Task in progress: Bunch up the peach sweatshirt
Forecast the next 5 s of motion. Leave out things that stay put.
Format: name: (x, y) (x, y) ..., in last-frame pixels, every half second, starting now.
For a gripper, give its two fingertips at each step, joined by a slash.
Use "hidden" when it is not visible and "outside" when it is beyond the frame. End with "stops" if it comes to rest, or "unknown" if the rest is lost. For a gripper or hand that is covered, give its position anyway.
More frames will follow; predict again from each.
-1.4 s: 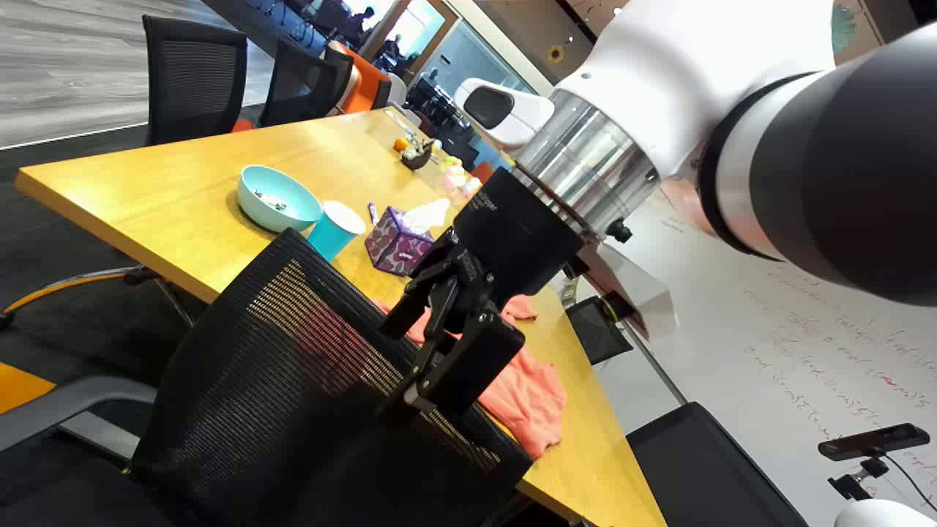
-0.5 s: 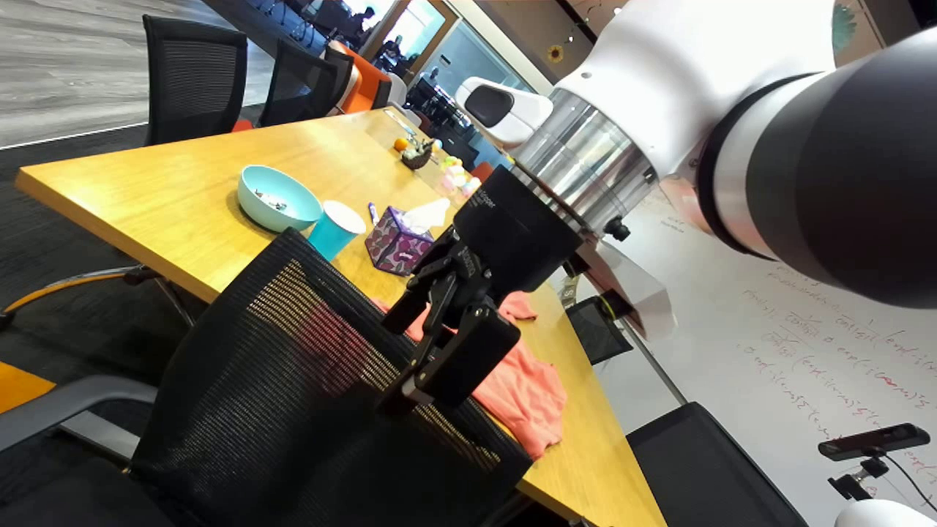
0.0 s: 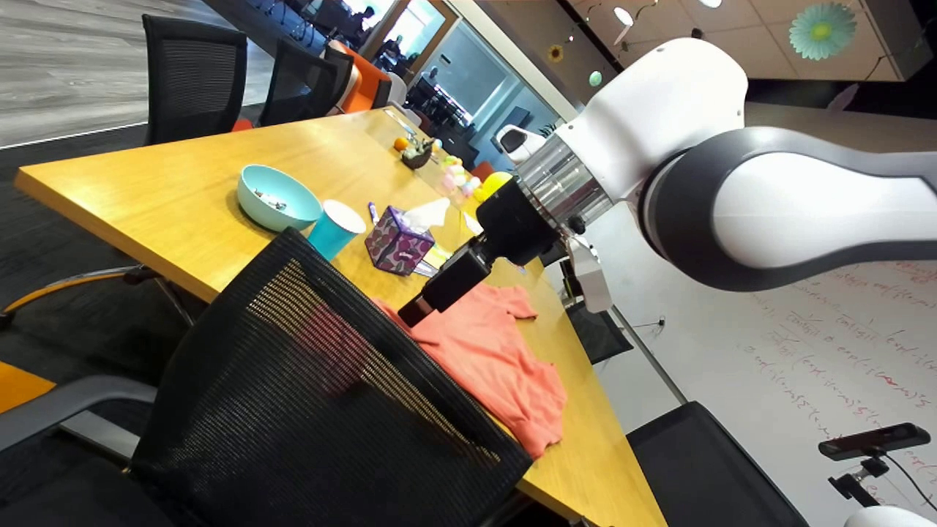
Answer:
gripper: (428, 290)/(405, 319) (470, 299)/(438, 314) (481, 295)/(449, 303) (530, 303)/(501, 293) (542, 313)/(513, 299) (541, 304)/(514, 278) (542, 313)/(518, 285) (527, 337)/(505, 309) (528, 340)/(506, 311) (526, 346)/(509, 319) (504, 354)/(492, 327)

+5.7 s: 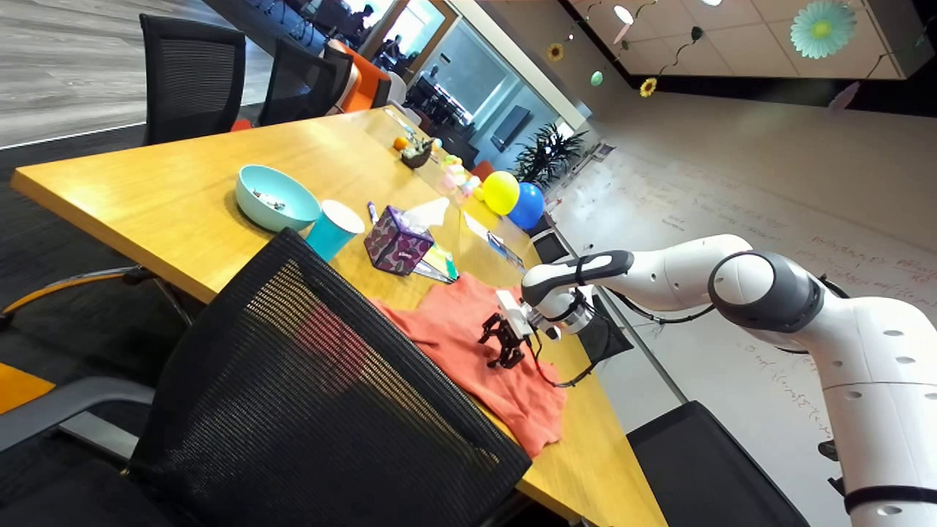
peach sweatshirt: (460, 357) (460, 352) (464, 352) (479, 356) (509, 360) (557, 357) (586, 344) (596, 338) (593, 345) (557, 361) (517, 377)
gripper: (489, 368)/(479, 347) (485, 356)/(482, 350) (494, 353)/(493, 351) (541, 337)/(539, 334) (591, 313)/(590, 309) (649, 283)/(648, 280) (676, 254)/(675, 250) (706, 243)/(704, 239) (709, 247)/(708, 243) (623, 277)/(621, 273) (578, 316)/(576, 310)

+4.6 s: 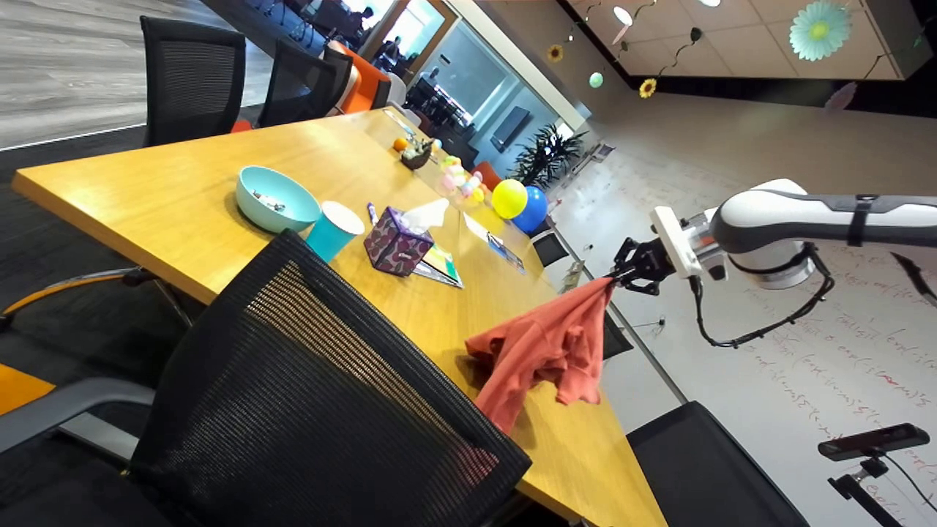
peach sweatshirt: (542, 365) (511, 380) stops
gripper: (605, 284)/(604, 280) (576, 322)/(571, 312) (572, 350)/(553, 323) (569, 374)/(539, 343) (545, 385)/(513, 355) (533, 398)/(498, 372) (497, 409)/(463, 385) (473, 403)/(445, 382) (459, 396)/(449, 389) (474, 377)/(473, 376) (535, 328)/(534, 326)

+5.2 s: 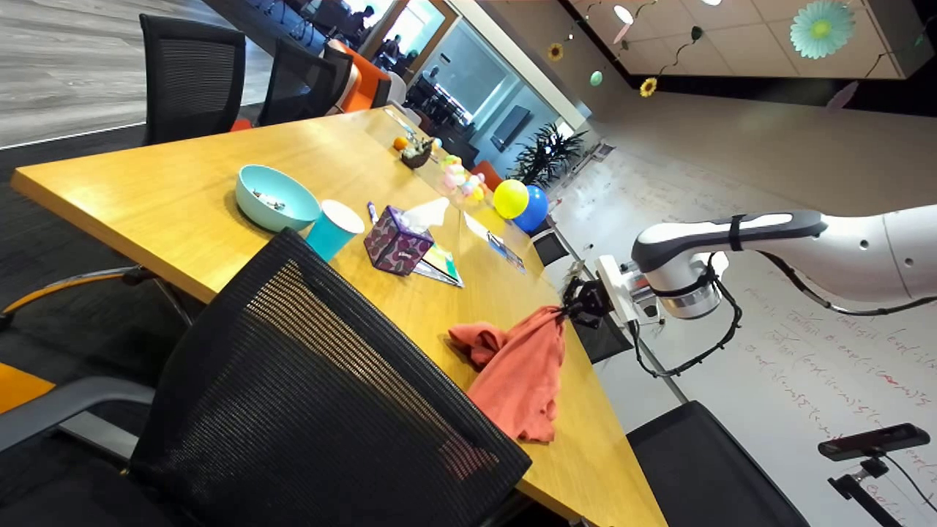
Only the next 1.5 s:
gripper: (554, 318)/(553, 316) (576, 311)/(575, 309) (579, 325)/(576, 310) (565, 349)/(545, 314)

